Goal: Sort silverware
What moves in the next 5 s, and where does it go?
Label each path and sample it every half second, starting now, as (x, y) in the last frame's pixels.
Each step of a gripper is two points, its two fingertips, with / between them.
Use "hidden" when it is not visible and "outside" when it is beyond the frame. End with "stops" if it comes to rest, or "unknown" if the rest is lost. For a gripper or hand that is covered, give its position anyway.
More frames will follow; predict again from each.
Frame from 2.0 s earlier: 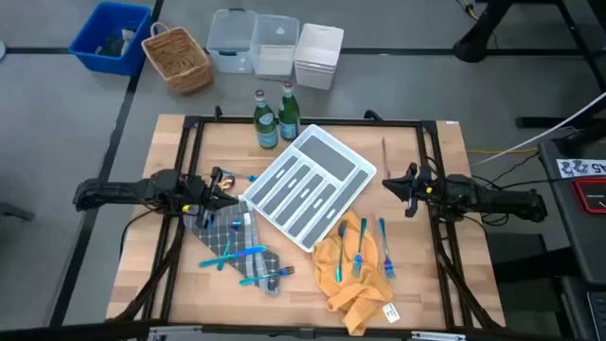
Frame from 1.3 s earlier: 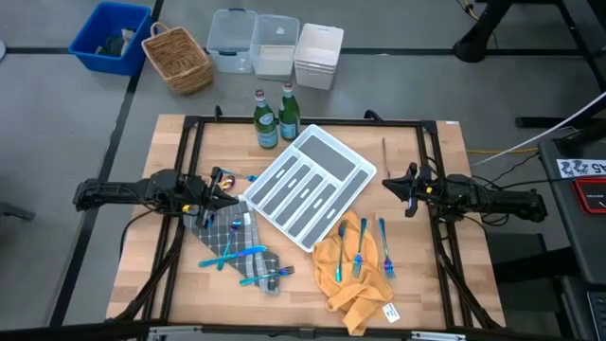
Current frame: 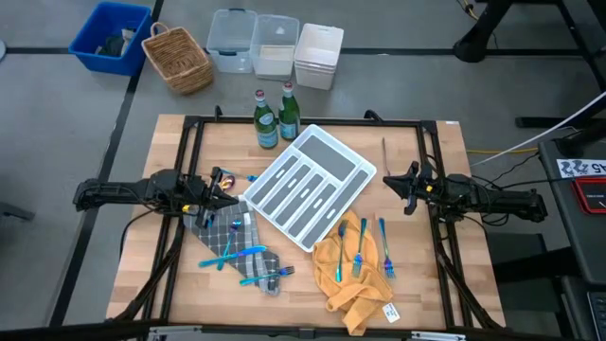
iridescent purple spoon: (221, 199) (221, 199) (221, 199) (221, 199) (221, 199) (221, 199) (221, 199) (221, 199) (224, 194) (255, 175) (271, 170)
robot's left gripper: (238, 203)/(238, 203) (229, 194)/(229, 194) (228, 170)/(228, 170) (223, 187)/(223, 187) (222, 193)/(222, 193) (222, 191)/(225, 193) (222, 191)/(227, 193) (225, 193)/(226, 194) (228, 189)/(228, 189) (261, 168)/(262, 168) (278, 167)/(278, 168)

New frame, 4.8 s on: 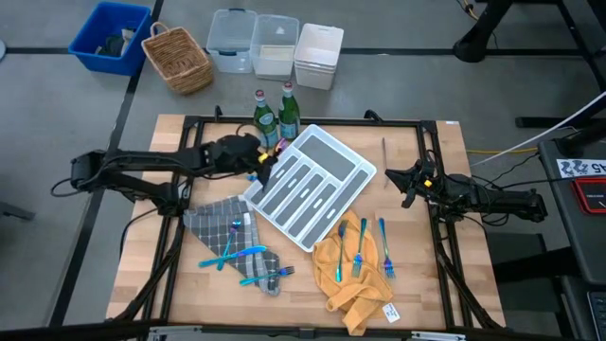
iridescent purple spoon: (271, 166) (272, 176) (273, 181) stops
robot's left gripper: (278, 161)/(278, 161) (277, 173)/(278, 173) (276, 177)/(277, 179) (281, 174)/(283, 176) (277, 165)/(279, 167) stops
robot's right gripper: (385, 172)/(386, 171) (385, 172)/(386, 171) (385, 176)/(385, 175) (390, 167)/(390, 167) (375, 172)/(375, 171) (360, 183)/(360, 182) (346, 219)/(346, 219) (346, 232)/(347, 232) stops

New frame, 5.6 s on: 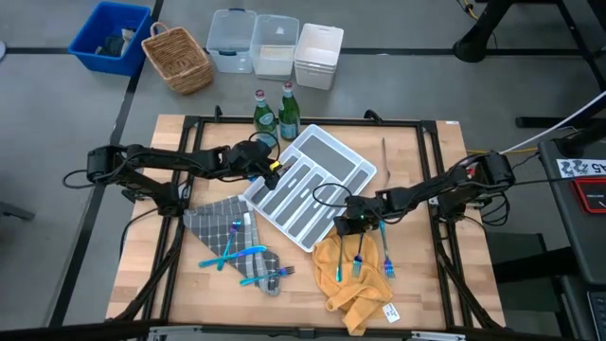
teal spoon: (341, 250) (341, 253) (334, 241) (326, 223) (320, 208) (319, 205) (318, 209) (316, 212) (315, 211) (315, 208) (315, 205)
robot's left gripper: (280, 164)/(282, 166) (280, 164)/(282, 166) (280, 164)/(282, 166) (280, 164)/(282, 166) (280, 164)/(282, 166) (281, 167)/(283, 169) (279, 178)/(280, 181) (272, 185)/(273, 188) (257, 220)/(258, 223) (256, 227)/(256, 230) (248, 236)/(248, 239)
robot's right gripper: (337, 234)/(342, 233) (339, 239)/(340, 239) (335, 234)/(335, 234) (327, 192)/(327, 192) (327, 190)/(328, 190) (327, 191)/(328, 191) (325, 198)/(329, 198) (320, 203)/(323, 205) (320, 200)/(323, 201) (317, 185)/(320, 186) (310, 187)/(314, 186)

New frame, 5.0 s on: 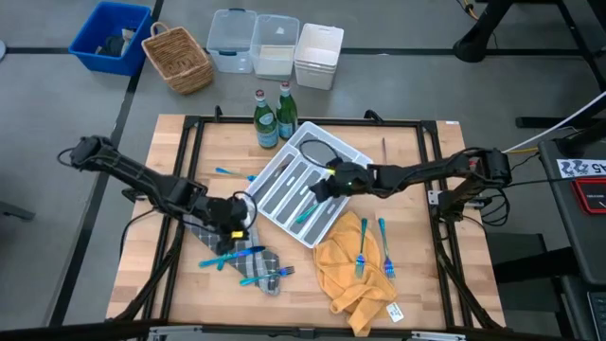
teal spoon: (315, 205) (315, 205) (315, 205) (315, 205) (315, 205) (315, 205) (314, 205) (306, 186) stops
robot's right gripper: (310, 187)/(314, 186) (344, 185)/(348, 181) (347, 188)/(350, 183) (345, 189)/(348, 185) (342, 187)/(345, 183) (341, 190)/(343, 184) (339, 192)/(340, 187) (334, 187)/(335, 182) (329, 189)/(331, 183) stops

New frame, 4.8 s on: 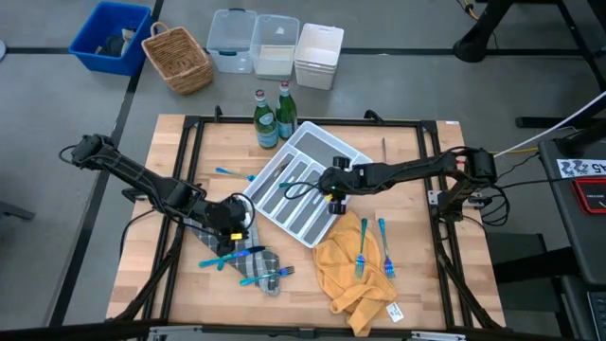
robot's left gripper: (248, 234)/(248, 237) (248, 234)/(248, 237) (248, 234)/(248, 237) (248, 234)/(248, 237) (248, 234)/(248, 237) (248, 234)/(249, 237) (248, 234)/(249, 237) (249, 232)/(249, 236) (249, 232)/(249, 236) (265, 221)/(265, 224) (273, 163)/(275, 166)

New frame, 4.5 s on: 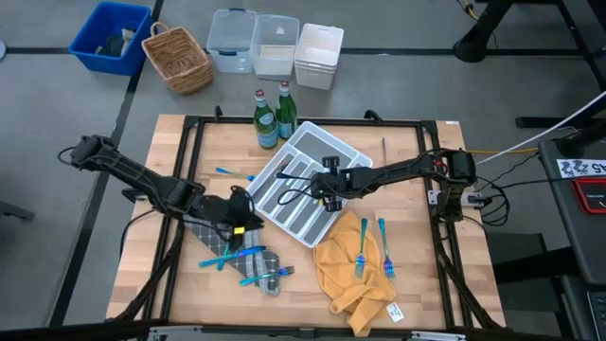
teal spoon: (299, 178) (299, 178) (299, 178) (299, 178) (299, 179) (299, 180) (298, 183) (300, 190) (306, 196) (314, 212) (315, 215)
robot's left gripper: (265, 221)/(265, 224) (273, 163)/(275, 166) (275, 166)/(278, 169) (276, 173)/(280, 177) (279, 177)/(283, 181) (284, 178)/(285, 179) (286, 185)/(286, 185) (290, 191)/(290, 191) (293, 201)/(293, 201) (302, 214)/(302, 215) (306, 219)/(308, 225)

